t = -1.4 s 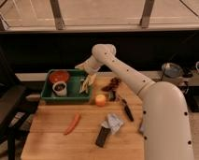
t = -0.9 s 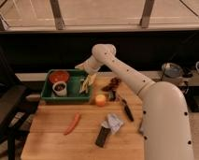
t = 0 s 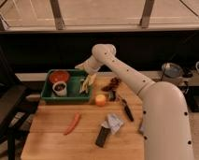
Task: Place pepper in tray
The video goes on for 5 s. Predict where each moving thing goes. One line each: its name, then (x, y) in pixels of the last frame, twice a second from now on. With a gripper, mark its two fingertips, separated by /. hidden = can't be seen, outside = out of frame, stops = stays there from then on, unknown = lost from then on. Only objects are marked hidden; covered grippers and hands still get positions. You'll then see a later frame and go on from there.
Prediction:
red chili pepper: (73, 124) (73, 124) (73, 124) (73, 124) (73, 124) (73, 124) (73, 124) (73, 124) (73, 124) (72, 121) (73, 107)
robot's right gripper: (89, 85)/(77, 70) (89, 85)/(77, 70) (90, 87)/(75, 74) (89, 99)/(72, 87) (81, 114)/(62, 102) (81, 115)/(62, 103) (78, 125)/(59, 113) (77, 131)/(59, 121) (75, 131)/(66, 125) (72, 124)/(71, 123) (73, 112)/(72, 111)

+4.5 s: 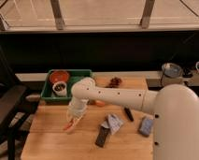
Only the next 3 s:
red chili pepper: (72, 121) (73, 107) (76, 92) (77, 89) (79, 87) (78, 87) (77, 90)
robot's right gripper: (72, 124)/(71, 123) (73, 112)/(72, 111) (77, 94)/(76, 93) (78, 92)/(77, 91) (82, 91)/(78, 87) (85, 94)/(74, 82) (85, 97)/(71, 84)

